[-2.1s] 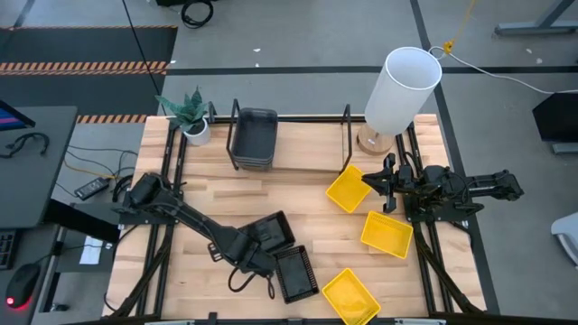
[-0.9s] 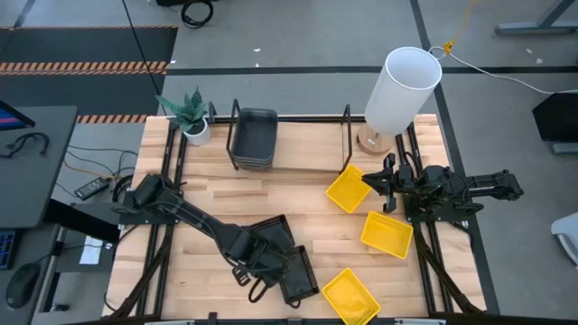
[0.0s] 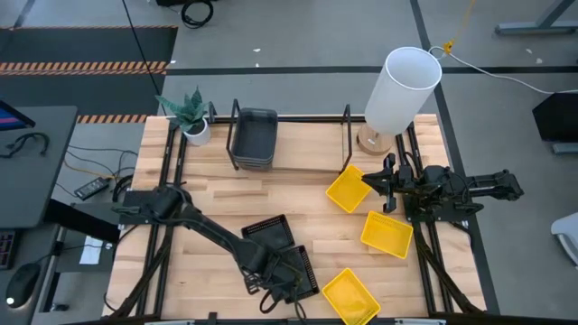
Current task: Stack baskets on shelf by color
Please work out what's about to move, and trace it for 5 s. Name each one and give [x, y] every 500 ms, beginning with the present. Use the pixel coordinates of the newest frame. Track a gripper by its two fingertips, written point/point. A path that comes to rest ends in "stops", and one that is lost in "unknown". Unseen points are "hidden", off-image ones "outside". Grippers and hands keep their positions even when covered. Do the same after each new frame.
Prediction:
black plastic basket: [295, 274] [295, 274] [290, 258] [285, 242] [279, 237] [273, 235] [267, 233] stops
robot's left gripper: [287, 277]/[278, 281] [284, 278]/[281, 280] [283, 279]/[283, 279] [280, 262]/[279, 262] [271, 250]/[272, 251] [273, 238]/[274, 242] [269, 235]/[271, 246] [267, 240]/[267, 245] [265, 242]/[265, 243] [262, 235]/[259, 246] [246, 237]/[240, 244]

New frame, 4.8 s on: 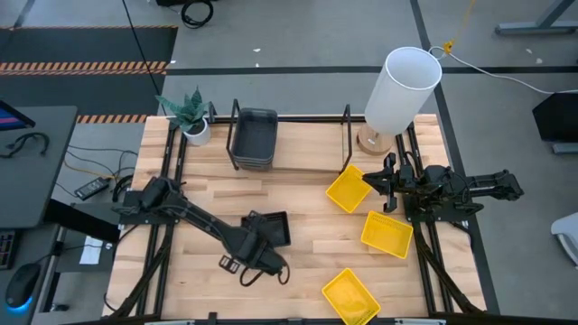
black plastic basket: [266, 231] [266, 231] [266, 231] [266, 231] [266, 231] [266, 231] [269, 233] [273, 234] [286, 222] [299, 182] [298, 149]
black plastic basket: [266, 230] [266, 230] [266, 230] [266, 230] [266, 230] [266, 230] [269, 232] [273, 233] [286, 221] [299, 181] [298, 148]
robot's left gripper: [247, 233]/[241, 242] [245, 241]/[238, 247] [248, 239]/[241, 245] [247, 250]/[244, 252] [246, 244]/[244, 246] [251, 234]/[240, 237] [251, 233]/[243, 234] [253, 240]/[252, 240] [271, 245]/[271, 246] [298, 200]/[298, 202] [308, 165]/[308, 166]

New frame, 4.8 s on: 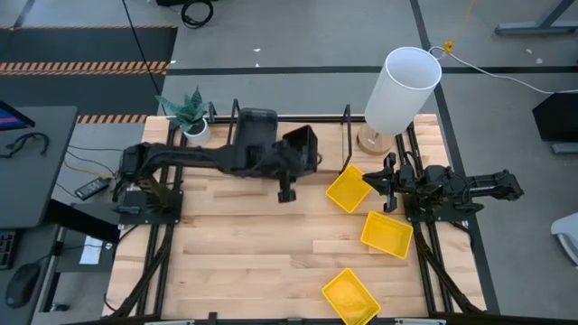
black plastic basket: [300, 150] [295, 148] [289, 146] stops
black plastic basket: [300, 149] [295, 147] [289, 145] stops
robot's left gripper: [302, 172]/[302, 173] [301, 164]/[301, 165] [288, 161]/[288, 162] [287, 159]/[288, 164] [293, 156]/[294, 165] [292, 147]/[292, 156] [303, 123]/[303, 133] [289, 92]/[290, 105] [242, 61]/[245, 74] [186, 44]/[191, 58] [179, 48]/[185, 61]

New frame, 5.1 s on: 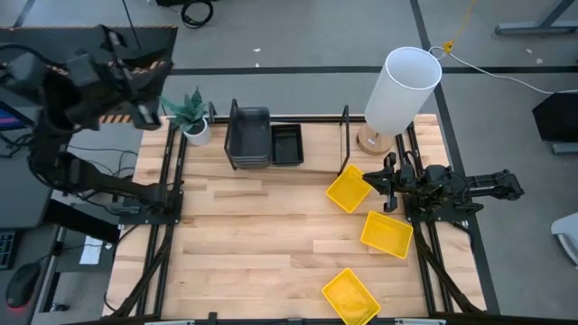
robot's left gripper: [166, 46]/[172, 59] [106, 49]/[113, 61] [99, 70]/[105, 81] [113, 93]/[117, 102] [117, 109]/[120, 118] [120, 116]/[123, 125] [138, 124]/[139, 129] [176, 136]/[177, 139] [205, 150]/[206, 153] [214, 159]/[215, 161] [222, 174]/[222, 177]

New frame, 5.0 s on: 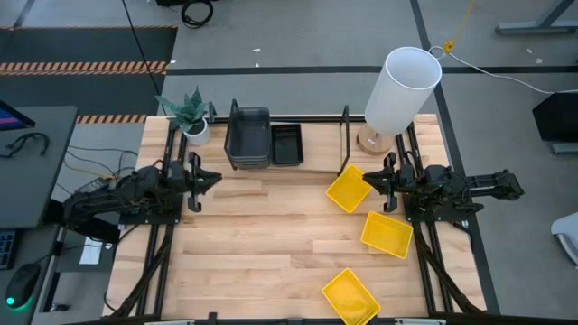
robot's left gripper: [222, 174]/[222, 177] [226, 185]/[226, 188] stops
robot's right gripper: [362, 178]/[362, 175] [362, 178]/[362, 175] [362, 178]/[362, 175] [362, 178]/[362, 175] [362, 178]/[362, 175] [377, 172]/[375, 171] [363, 176]/[362, 174] [341, 176]/[341, 174] [319, 191]/[319, 188] [314, 222]/[315, 213] [319, 243]/[319, 230]

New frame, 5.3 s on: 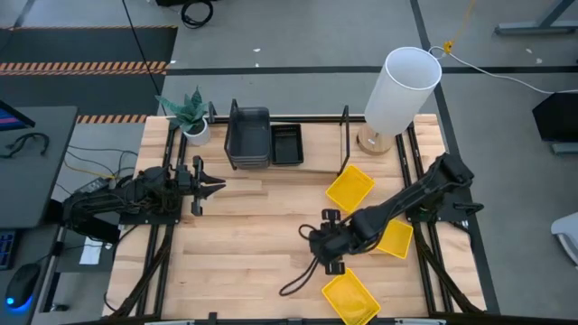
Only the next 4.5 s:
yellow plastic basket: [350, 298] [351, 299] [351, 300] [351, 301] [346, 298] [344, 277] [343, 243] [349, 205] [351, 198] [349, 213]
yellow plastic basket: [350, 189] [350, 189] [350, 189] [350, 189] [350, 189] [350, 189] [350, 189] [350, 189] [350, 198] [349, 214]
robot's right gripper: [322, 252]/[321, 240] [331, 263]/[330, 247] [330, 281]/[327, 265] [339, 289]/[336, 275] [341, 278]/[340, 276] [342, 256]/[342, 256] [351, 224]/[351, 224] [375, 184]/[375, 184] [376, 177]/[376, 177] [365, 201]/[365, 201]

